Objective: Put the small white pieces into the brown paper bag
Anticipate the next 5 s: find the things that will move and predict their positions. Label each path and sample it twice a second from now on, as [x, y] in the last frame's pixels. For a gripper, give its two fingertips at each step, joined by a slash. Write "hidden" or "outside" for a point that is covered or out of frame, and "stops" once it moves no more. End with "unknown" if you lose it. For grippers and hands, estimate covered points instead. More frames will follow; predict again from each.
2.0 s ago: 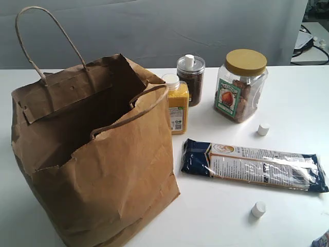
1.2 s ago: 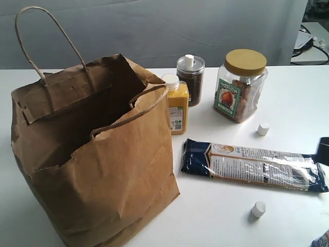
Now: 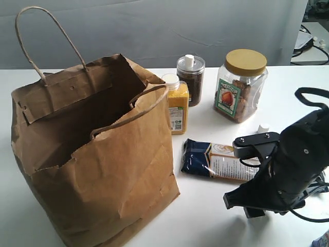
robot's right gripper: [247, 214]/[274, 208] [254, 209]/[258, 208] [216, 166]/[219, 164] [174, 21]/[179, 20] [67, 87]/[82, 80] [76, 73]/[107, 60] [223, 50]/[229, 49] [252, 113]/[282, 109] [252, 124]/[278, 122] [251, 126]/[276, 124] [263, 127]/[266, 127]

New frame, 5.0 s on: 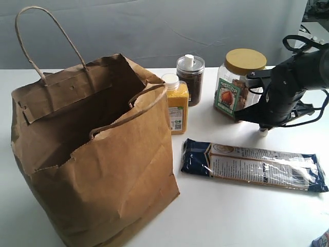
small white cylindrical piece: [263, 129] [263, 119] [273, 104] hidden hidden [73, 81] [77, 82] [67, 77] [72, 87] hidden hidden
robot's right gripper: [263, 127]/[266, 127] [265, 119]/[267, 118] [238, 61]/[240, 61] [141, 21]/[143, 21] [76, 60]/[95, 55] [69, 69]/[108, 59] [71, 62]/[115, 51] [54, 58]/[119, 41] [81, 71]/[140, 55] [99, 56]/[154, 40] [174, 3]/outside

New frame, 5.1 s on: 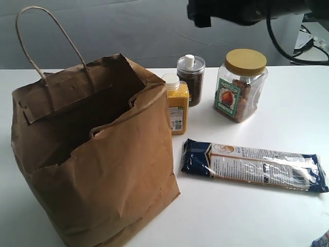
small white cylindrical piece: [189, 60] [189, 60] [189, 60] hidden hidden hidden [194, 40] [188, 32] hidden hidden hidden
robot's right gripper: [189, 13]/[238, 7] [183, 46]/[220, 41] [180, 58]/[216, 52] [171, 61]/[203, 55] [178, 62]/[194, 59] [184, 60]/[189, 60] [189, 38]/[194, 37] [158, 32]/[165, 30] [76, 62]/[88, 57] [52, 71]/[106, 50] [139, 29]/[140, 29]

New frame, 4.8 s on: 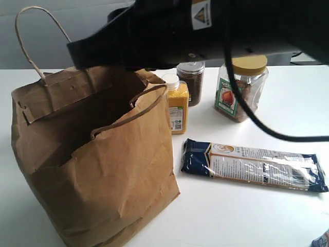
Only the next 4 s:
robot's right gripper: [102, 44]/[118, 40] [202, 60]/[202, 60] [316, 106]/[316, 106] outside outside stops

